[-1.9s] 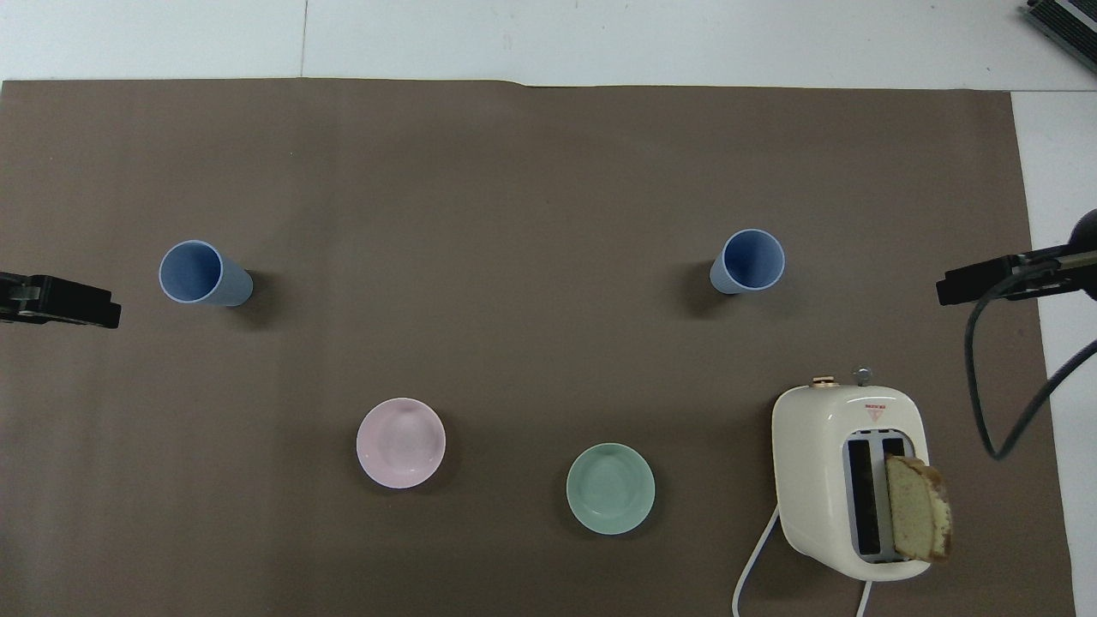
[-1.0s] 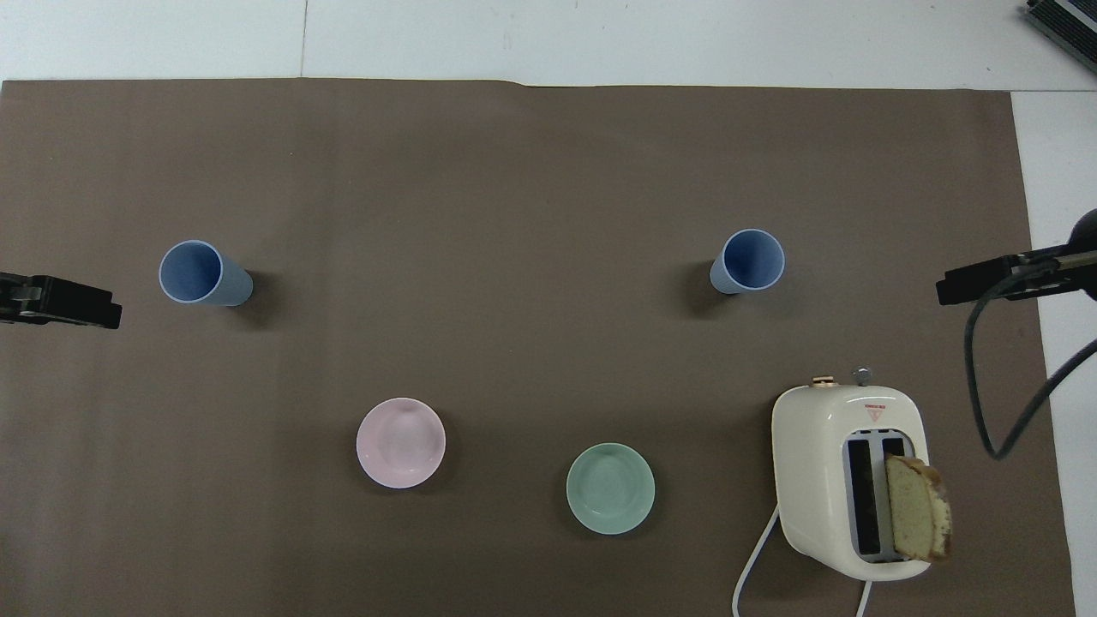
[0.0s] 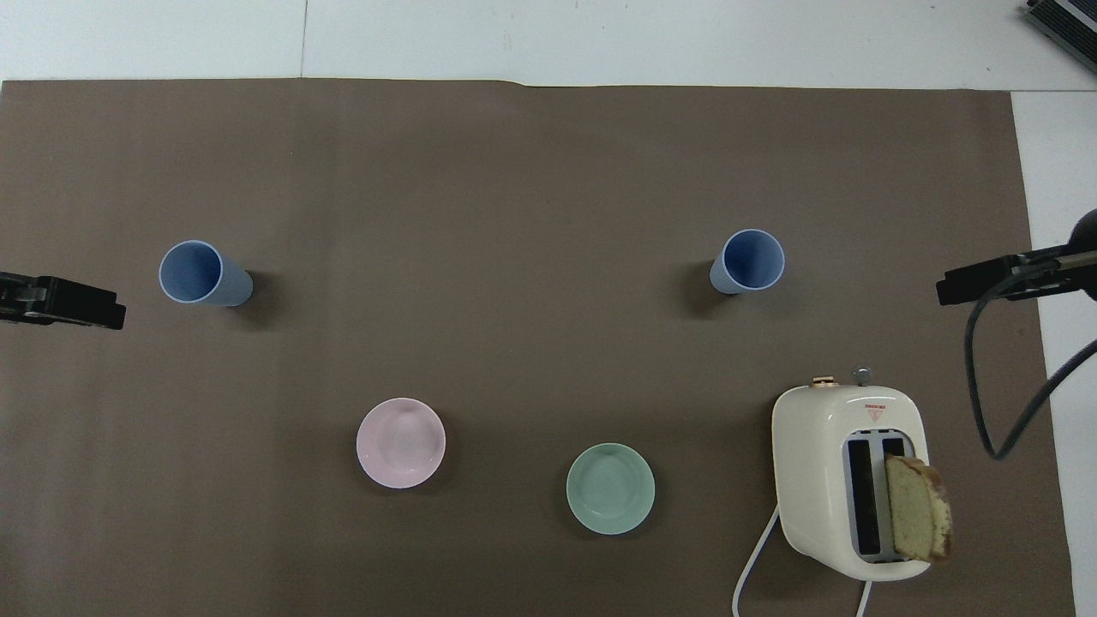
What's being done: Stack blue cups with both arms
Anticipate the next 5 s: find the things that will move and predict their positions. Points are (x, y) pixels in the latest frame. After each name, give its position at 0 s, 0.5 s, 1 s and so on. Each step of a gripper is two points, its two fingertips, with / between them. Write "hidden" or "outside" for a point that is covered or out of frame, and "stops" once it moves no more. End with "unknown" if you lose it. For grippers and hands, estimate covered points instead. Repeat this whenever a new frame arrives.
blue cup: (204, 274) (204, 274) (204, 274) (204, 274) (204, 274) (204, 274) (206, 271) (213, 242) (355, 233) (479, 271) (506, 294)
robot's left gripper: (111, 315)/(11, 311) (114, 314)/(14, 309) (118, 302)/(20, 297) (126, 267)/(42, 271) (180, 274)/(110, 279) (186, 270)/(122, 278) (187, 281)/(166, 284) (173, 253)/(171, 253) (316, 237)/(313, 238) (455, 276)/(452, 277) (478, 297)/(476, 298)

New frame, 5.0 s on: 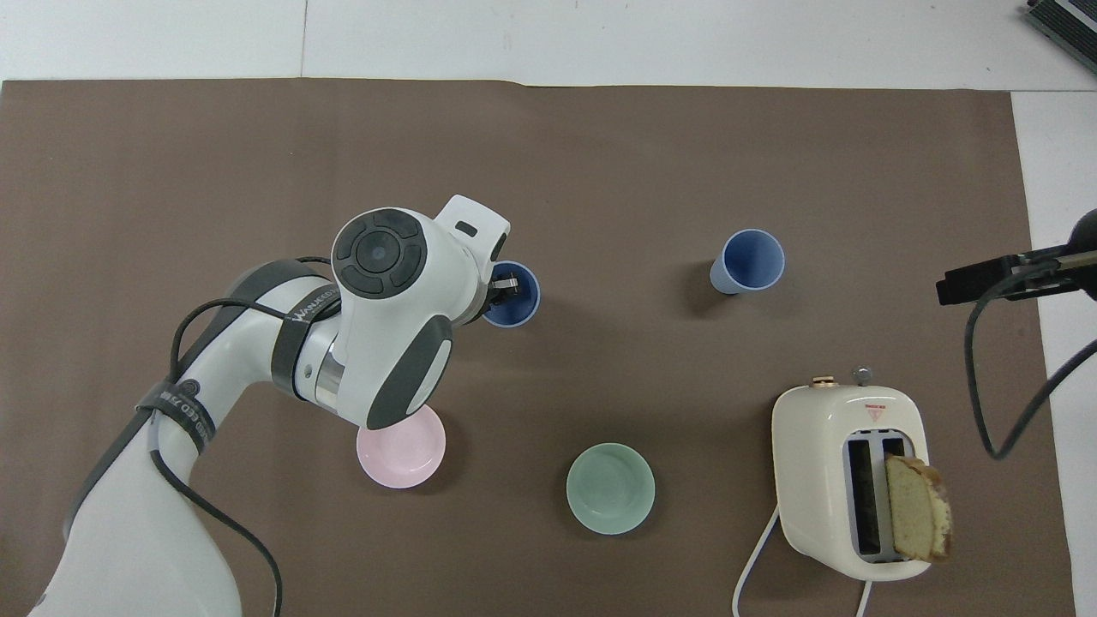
blue cup: (747, 262) (747, 262) (747, 262) (747, 262) (747, 262) (747, 262) (747, 262) (747, 262) (746, 262) (729, 251) (652, 248)
robot's left gripper: (480, 298)/(477, 299) (491, 304)/(488, 304) (506, 300)/(486, 306) (489, 267)/(424, 286) (373, 244)/(298, 264) (263, 258)/(182, 267) (172, 285)/(88, 280) (114, 294)/(14, 283) (97, 308)/outside (82, 313)/outside (86, 313)/outside
robot's right gripper: (1038, 281)/(945, 292) (1038, 281)/(945, 292) (1038, 281)/(945, 293) (1031, 286)/(939, 299) (936, 268)/(859, 281) (856, 256)/(791, 268) (826, 249)/(766, 263) (817, 252)/(764, 264) (777, 259)/(770, 261) (758, 250)/(755, 251) (693, 242)/(690, 243)

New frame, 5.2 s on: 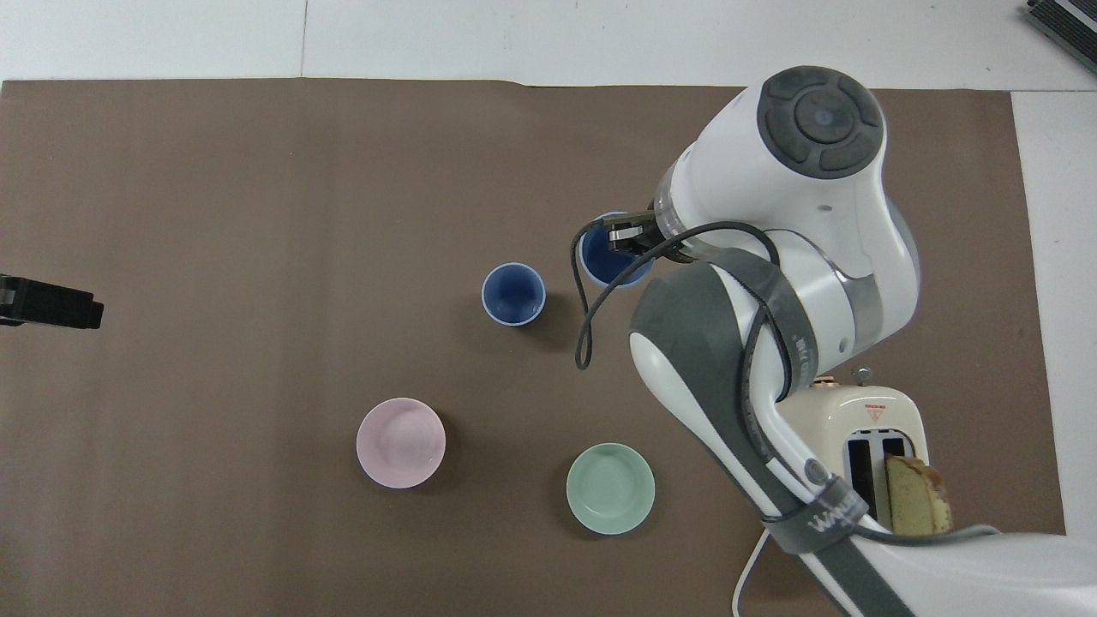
blue cup: (615, 250) (555, 258) (516, 271) (518, 269) (516, 271) (514, 273) (512, 279) (511, 290) stops
robot's right gripper: (653, 251)/(650, 251) (584, 259)/(581, 260) (553, 269)/(550, 269) (555, 269)/(552, 269) (553, 271)/(550, 271) (552, 272)/(548, 272) (549, 277)/(546, 277) (562, 275)/(530, 278) (597, 262)/(528, 267) (709, 232)/(634, 232) (870, 219)/(783, 224)

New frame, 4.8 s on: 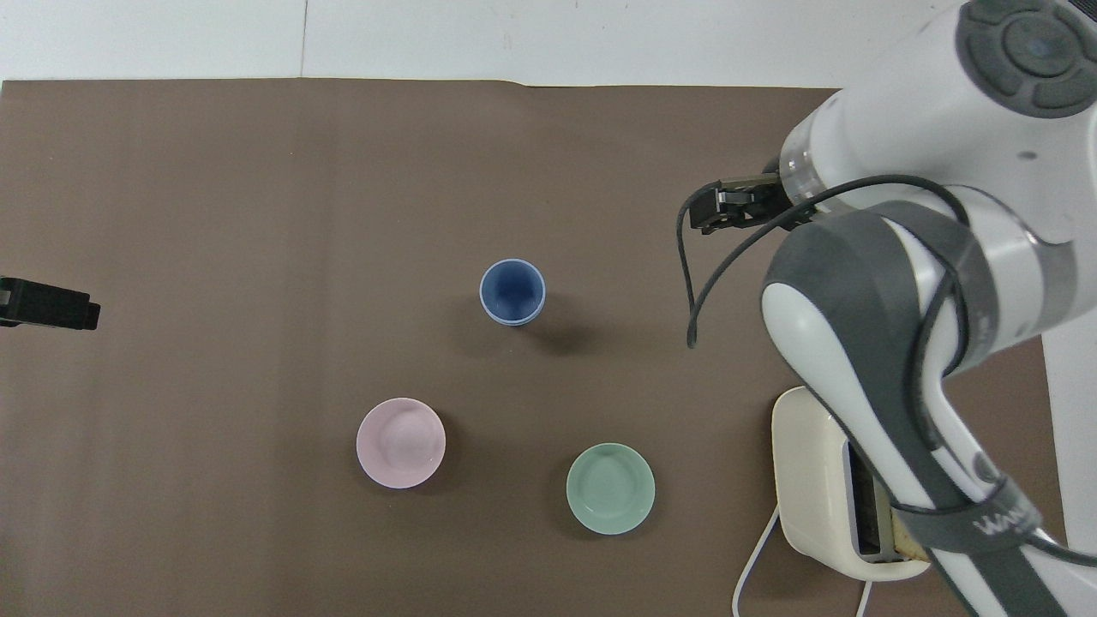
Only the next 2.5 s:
robot's right gripper: (788, 223)/(707, 226) (932, 232)/(839, 236) (1000, 244)/(897, 247) (1059, 263)/(949, 263) (1054, 263)/(944, 265) (1040, 267)/(936, 266)

